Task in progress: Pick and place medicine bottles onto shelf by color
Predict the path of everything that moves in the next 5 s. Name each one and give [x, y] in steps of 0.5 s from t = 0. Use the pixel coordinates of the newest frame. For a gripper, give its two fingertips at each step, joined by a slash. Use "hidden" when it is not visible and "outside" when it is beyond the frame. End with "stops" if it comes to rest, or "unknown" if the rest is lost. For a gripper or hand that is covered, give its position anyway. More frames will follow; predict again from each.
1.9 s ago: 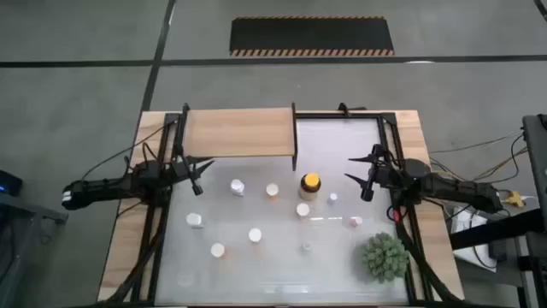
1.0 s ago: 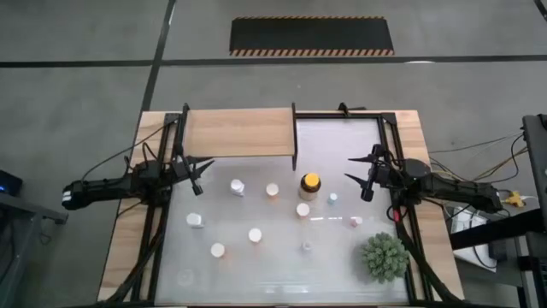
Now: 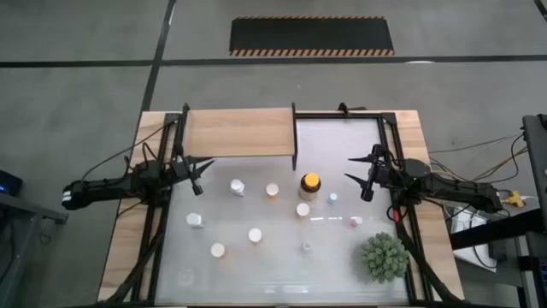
robot's left gripper: [215, 160]/[216, 162] [215, 160]/[216, 162] [215, 160]/[216, 162] [215, 160]/[216, 162] [199, 152]/[199, 153] [177, 158]/[176, 159] [212, 146]/[211, 148] [252, 171]/[252, 171] [241, 201]/[241, 201] [239, 189]/[241, 198] [237, 177]/[237, 191]
robot's right gripper: [343, 175]/[346, 162] [343, 175]/[346, 162] [343, 175]/[346, 162] [343, 175]/[346, 162] [344, 171]/[347, 159] [359, 155]/[362, 144] [361, 149]/[363, 139] [361, 149]/[364, 139] [361, 150]/[364, 139] [359, 150]/[364, 139] [353, 155]/[358, 143]

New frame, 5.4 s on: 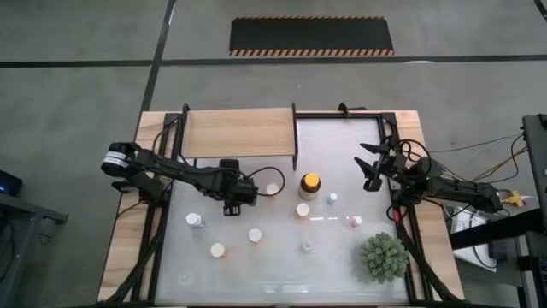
white medicine bottle: hidden hidden hidden [245, 169] [220, 139] [219, 137] [218, 135] [217, 134] hidden hidden hidden
robot's left gripper: [238, 179]/[238, 192] [239, 186]/[239, 198] [244, 193]/[244, 202] [246, 158]/[244, 168] [221, 132]/[220, 140] [218, 130]/[218, 138] [217, 126]/[217, 136] [217, 122]/[217, 135] [220, 139]/[220, 147] [216, 145]/[216, 146] [217, 140]/[217, 140]

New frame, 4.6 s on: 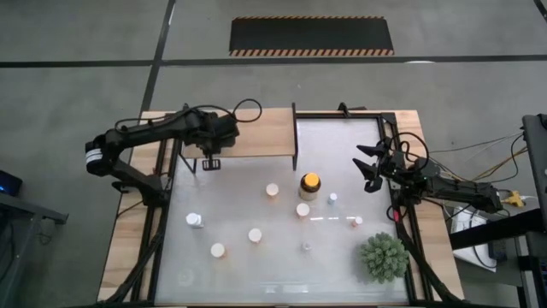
robot's left gripper: [216, 145]/[216, 145] [218, 139]/[218, 140] [217, 140]/[217, 140] [214, 131]/[214, 132] [215, 127]/[216, 128] [220, 131]/[221, 132] [250, 172]/[250, 172] [248, 170]/[248, 170] [248, 171]/[248, 171] [248, 171]/[248, 171] [241, 157]/[241, 157]
robot's right gripper: [349, 160]/[353, 149] [349, 160]/[353, 149] [349, 160]/[353, 149] [349, 160]/[353, 149] [349, 160]/[353, 149] [352, 158]/[355, 147] [342, 157]/[345, 145] [321, 164]/[324, 148] [310, 183]/[312, 166] [307, 188]/[308, 172] [308, 185]/[310, 175]

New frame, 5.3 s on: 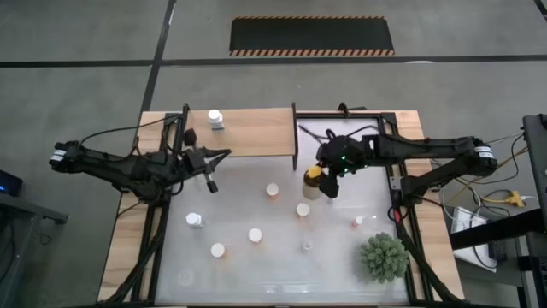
amber bottle with yellow cap: [313, 182] [288, 150] [273, 117] [271, 117] [268, 117] [268, 117] [268, 118] [268, 118] [268, 119] stops
robot's left gripper: [231, 150]/[231, 150] [231, 152]/[231, 152] [223, 151]/[223, 151] [222, 150]/[222, 150] [223, 151]/[223, 151] [238, 163]/[238, 163] [270, 143]/[270, 143] [267, 127]/[267, 127] [262, 128]/[262, 128] [259, 126]/[259, 126] [257, 128]/[257, 128]
robot's right gripper: [310, 178]/[312, 167] [287, 141]/[293, 131] [268, 111]/[278, 103] [259, 110]/[270, 102] [263, 104]/[276, 94] [288, 110]/[292, 102] [283, 88]/[283, 88] [277, 104]/[277, 104] [284, 99]/[284, 99] [278, 109]/[278, 109] [286, 111]/[286, 111]

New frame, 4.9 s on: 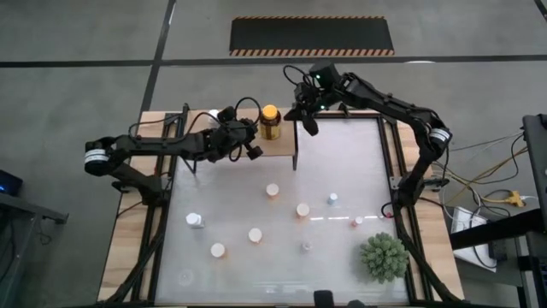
robot's left gripper: [256, 124]/[256, 124] [266, 133]/[266, 133] [256, 122]/[256, 122] [265, 144]/[265, 144] [252, 156]/[252, 156] [247, 158]/[247, 158] [252, 180]/[252, 180] [258, 189]/[258, 189] [259, 223]/[259, 223] [202, 229]/[203, 230] [189, 208]/[189, 223]
robot's right gripper: [284, 116]/[284, 116] [277, 108]/[277, 108] [284, 122]/[284, 122] [284, 130]/[284, 130] [270, 125]/[270, 125] [273, 123]/[273, 123] [302, 172]/[302, 172] [313, 196]/[313, 196] stops

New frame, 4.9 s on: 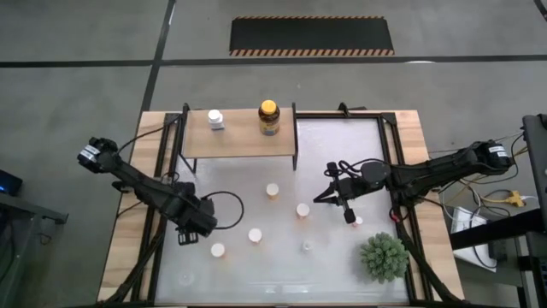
white medicine bottle: hidden hidden hidden hidden [226, 179] [220, 148] [214, 138] [207, 133] [204, 131] stops
robot's left gripper: [191, 211]/[191, 223] [194, 211]/[193, 226] [194, 216]/[194, 225] [210, 210]/[209, 219] [222, 169]/[220, 178] [216, 138]/[216, 148] [211, 129]/[211, 138] [202, 126]/[202, 134] [198, 123]/[199, 132] stops

